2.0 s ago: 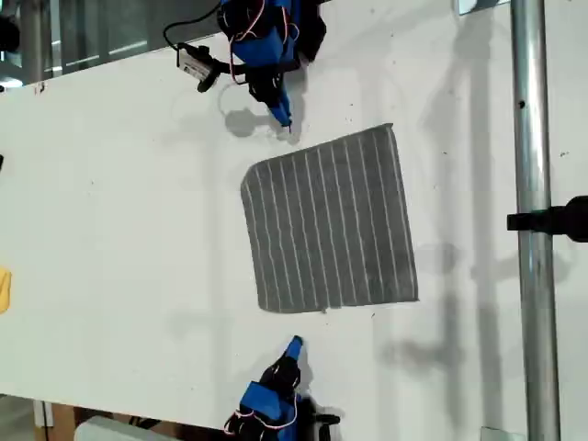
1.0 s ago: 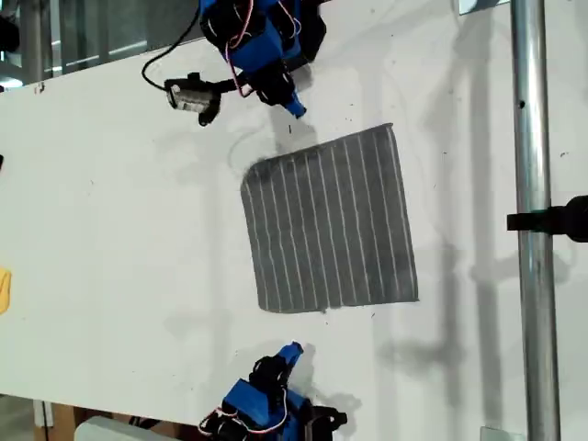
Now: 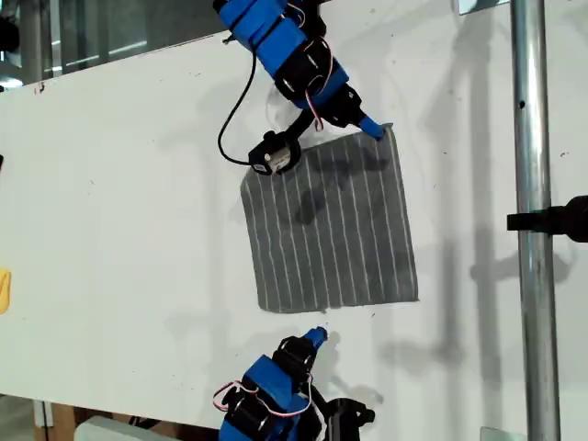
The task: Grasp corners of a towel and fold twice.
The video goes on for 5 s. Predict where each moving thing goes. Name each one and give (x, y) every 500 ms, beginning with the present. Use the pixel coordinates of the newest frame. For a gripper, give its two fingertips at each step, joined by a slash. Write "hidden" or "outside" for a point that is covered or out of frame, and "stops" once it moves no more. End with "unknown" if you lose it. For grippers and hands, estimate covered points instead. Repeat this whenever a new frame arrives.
gray striped towel: (330, 224) (330, 224) (330, 224) (327, 222) (326, 221) (325, 222) (324, 222) (326, 222) (326, 222) (318, 228) (313, 237)
robot's left gripper: (323, 330)/(323, 330) (327, 332)/(327, 332) (328, 334)/(328, 334) (327, 336)/(327, 336) (329, 289)/(329, 289) (367, 295)/(386, 281) (376, 287)/(395, 272) (392, 280)/(407, 266) (388, 287)/(397, 275) (372, 308)/(381, 291) (363, 318)/(371, 301)
robot's right gripper: (344, 115)/(317, 94) (357, 127)/(332, 108) (365, 138)/(349, 127) (364, 141)/(363, 141) (362, 142)/(362, 142) (360, 143)/(360, 143) (360, 144)/(360, 143) (359, 145)/(359, 144) (358, 145)/(358, 145) (355, 147)/(355, 146) (356, 159)/(356, 159)

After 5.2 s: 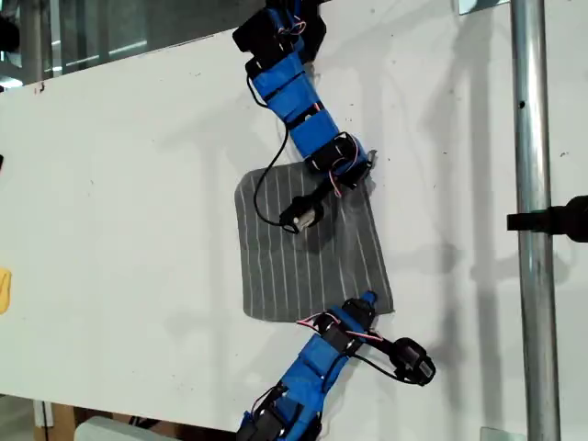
gray striped towel: (311, 241) (311, 242) (311, 242) (311, 242) (311, 243) (311, 245) (324, 243) (317, 245) (301, 244) (286, 243) (292, 243)
robot's left gripper: (360, 322)/(369, 305) (350, 340)/(363, 322) (359, 327)/(373, 308) (373, 313)/(386, 293) (379, 303)/(388, 288) (374, 306)/(375, 306) (382, 333)/(382, 332) (340, 316)/(340, 315) (270, 296)/(270, 295) (271, 310)/(271, 310) (299, 315)/(299, 314)
robot's right gripper: (359, 170)/(359, 170) (355, 173)/(355, 172) (354, 173)/(353, 173) (354, 174)/(353, 173) (353, 173)/(353, 173) (356, 174)/(355, 174) (391, 163)/(391, 163) (339, 173)/(339, 173) (269, 177)/(269, 177) (277, 175)/(277, 174) (305, 172)/(305, 172)

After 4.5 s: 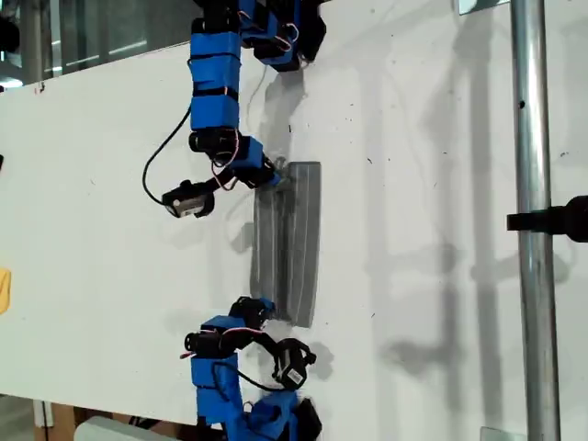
gray striped towel: (286, 243) (291, 243) (296, 243) (298, 243) stops
robot's left gripper: (268, 310)/(268, 310) (298, 314)/(298, 314) (304, 314)/(305, 313) (305, 329)/(315, 311) (288, 352)/(288, 349) (309, 348)/(309, 348) (310, 348)/(310, 348) (310, 348)/(310, 348) (311, 349)/(311, 348) (312, 349)/(312, 349) (315, 351)/(315, 351)
robot's right gripper: (273, 175)/(273, 174) (304, 173)/(303, 172) (309, 169)/(309, 169) (308, 158)/(300, 145) (283, 111)/(281, 93) (292, 109)/(295, 94) (293, 132)/(296, 114) (299, 152)/(299, 128) (290, 147)/(290, 114) (294, 148)/(295, 116) (302, 176)/(306, 148)

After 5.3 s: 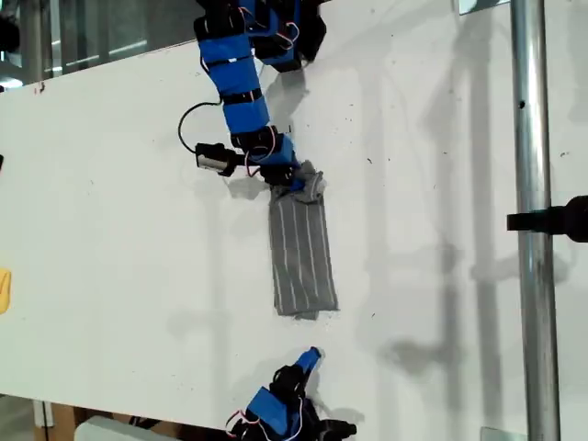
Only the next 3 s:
gray striped towel: (301, 243) (297, 206) (294, 190) (293, 204) stops
robot's right gripper: (293, 176)/(293, 173) (273, 117)/(273, 116) (278, 186)/(278, 186) (269, 221)/(270, 203) (242, 249)/(238, 231) (267, 197)/(261, 181) (291, 136)/(291, 136)

